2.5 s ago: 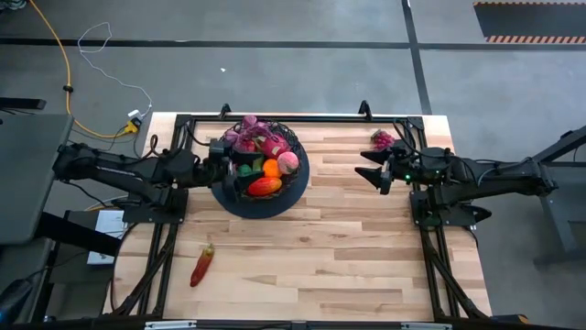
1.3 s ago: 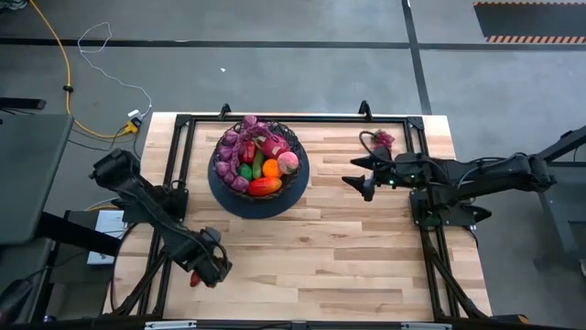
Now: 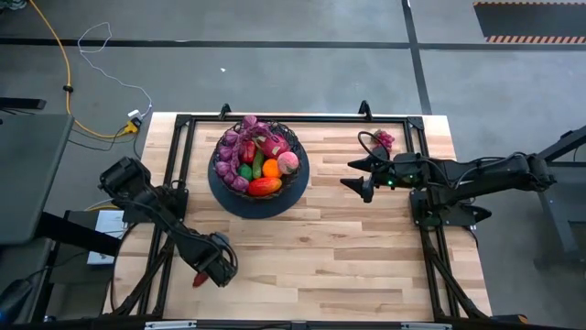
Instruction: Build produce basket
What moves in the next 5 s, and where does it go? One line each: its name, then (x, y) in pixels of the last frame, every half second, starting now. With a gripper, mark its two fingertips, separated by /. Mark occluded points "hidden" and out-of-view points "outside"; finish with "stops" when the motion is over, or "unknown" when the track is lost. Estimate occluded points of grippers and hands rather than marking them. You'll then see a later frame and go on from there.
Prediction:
red chili pepper: (205, 266) (237, 225) (255, 170) (269, 166) (274, 173) (268, 173) (263, 165) (262, 157) (266, 162) stops
robot's left gripper: (206, 263)/(214, 268) (239, 226)/(244, 231) (261, 149)/(263, 156) (277, 160)/(279, 168) (278, 163)/(280, 171) (278, 171)/(279, 180) (263, 154)/(264, 162) (263, 145)/(269, 152) (264, 152)/(271, 161) (264, 140)/(267, 151) (263, 153)/(264, 164)
robot's right gripper: (340, 180)/(347, 165) (340, 179)/(346, 165) (340, 175)/(341, 161) (340, 175)/(341, 160) (340, 175)/(341, 156) (340, 175)/(341, 156) (340, 175)/(341, 156) (340, 175)/(341, 157) (340, 174)/(341, 158) (340, 171)/(342, 155) (340, 165)/(343, 152)

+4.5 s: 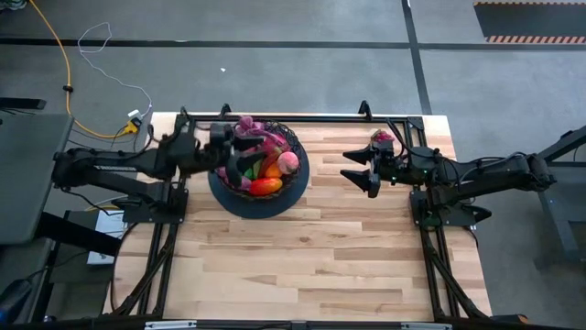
bunch of purple grapes: (382, 145) (382, 145) (382, 145) (382, 145) (382, 145) (379, 147) (376, 148) (362, 145) (332, 135) (308, 138) (285, 145)
robot's left gripper: (264, 140)/(267, 151) (263, 153)/(264, 164) (263, 153)/(264, 165) (264, 158)/(265, 170) (265, 162)/(266, 173) (262, 155)/(265, 165) (262, 155)/(265, 165) (262, 155)/(266, 165) (263, 154)/(265, 164) (262, 144)/(264, 157) (261, 148)/(261, 161)
robot's right gripper: (340, 171)/(342, 155) (340, 165)/(343, 152) (352, 140)/(372, 132) (370, 137)/(390, 132) (370, 139)/(390, 135) (367, 147)/(386, 143) (371, 150)/(382, 147) (351, 136)/(357, 133) (332, 120)/(334, 117) (326, 137)/(328, 134) (299, 142)/(301, 138)

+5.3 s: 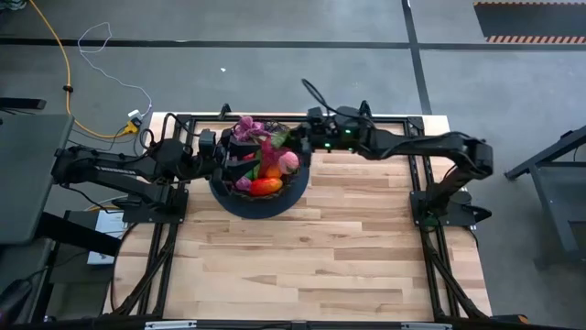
bunch of purple grapes: (272, 149) (263, 151) (256, 153) stops
robot's left gripper: (261, 148)/(259, 161) (260, 147)/(259, 161) (260, 147)/(260, 161) (261, 147)/(260, 161) (262, 148)/(263, 163) (263, 150)/(264, 165) (250, 156)/(250, 158) (234, 172)/(234, 172) (229, 184)/(229, 184) (232, 195)/(232, 195) (232, 195)/(232, 195)
robot's right gripper: (278, 140)/(279, 136) (245, 145)/(247, 142) (246, 156)/(251, 149) (253, 138)/(259, 127) (318, 155)/(322, 142) (356, 158)/(356, 139) (355, 158)/(354, 140) (354, 158)/(353, 142) (354, 155)/(354, 140) (352, 161)/(351, 148) (361, 183)/(360, 183)

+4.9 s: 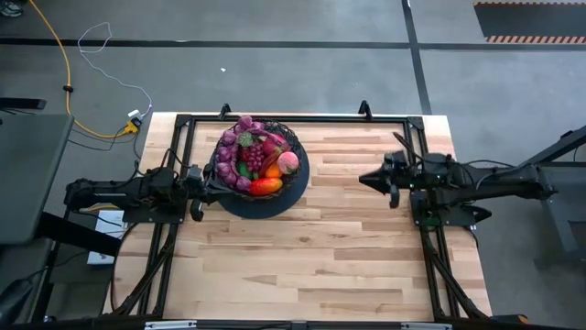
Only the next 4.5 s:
robot's right gripper: (358, 179)/(358, 176) (369, 186)/(369, 185) (366, 190)/(366, 190) stops

